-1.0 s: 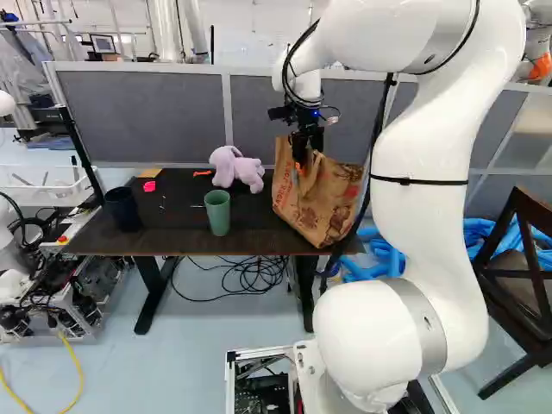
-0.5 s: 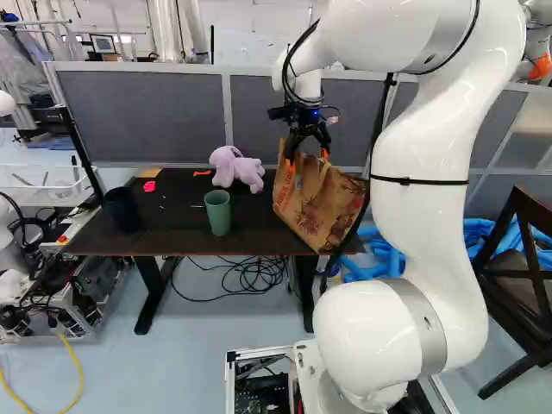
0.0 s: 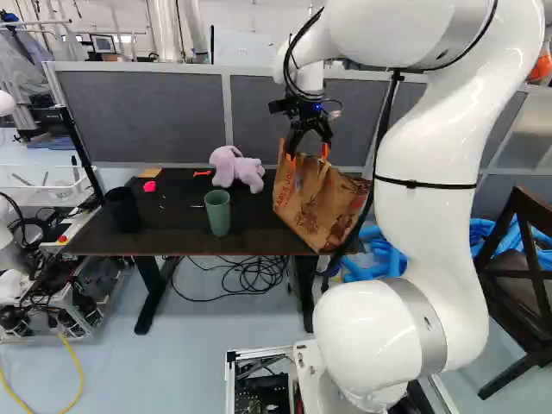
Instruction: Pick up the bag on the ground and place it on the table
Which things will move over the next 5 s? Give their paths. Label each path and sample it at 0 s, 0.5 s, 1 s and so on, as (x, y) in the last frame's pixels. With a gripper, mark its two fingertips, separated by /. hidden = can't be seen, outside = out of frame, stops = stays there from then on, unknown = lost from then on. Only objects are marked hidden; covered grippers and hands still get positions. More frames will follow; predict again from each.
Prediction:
brown paper bag: (317, 200) (317, 200) (317, 200) (317, 200) (316, 198) (312, 189) (307, 179) (303, 172) (298, 165) (296, 160) (296, 160)
robot's right gripper: (294, 168)/(323, 158) (296, 159)/(325, 149) (298, 150)/(329, 140) (300, 143)/(332, 134) stops

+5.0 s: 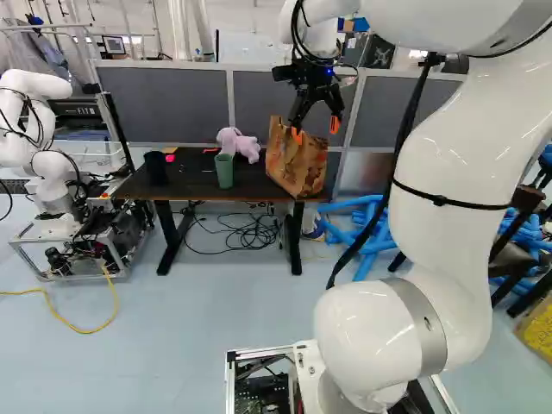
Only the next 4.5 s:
robot's right gripper: (300, 144)/(332, 134) (299, 146)/(330, 136) (296, 150)/(327, 140) (292, 156)/(323, 146) (287, 163)/(319, 153) (283, 170)/(315, 161) (281, 175)/(314, 168) (281, 179)/(316, 174) (282, 182)/(318, 179) (284, 184)/(321, 182)

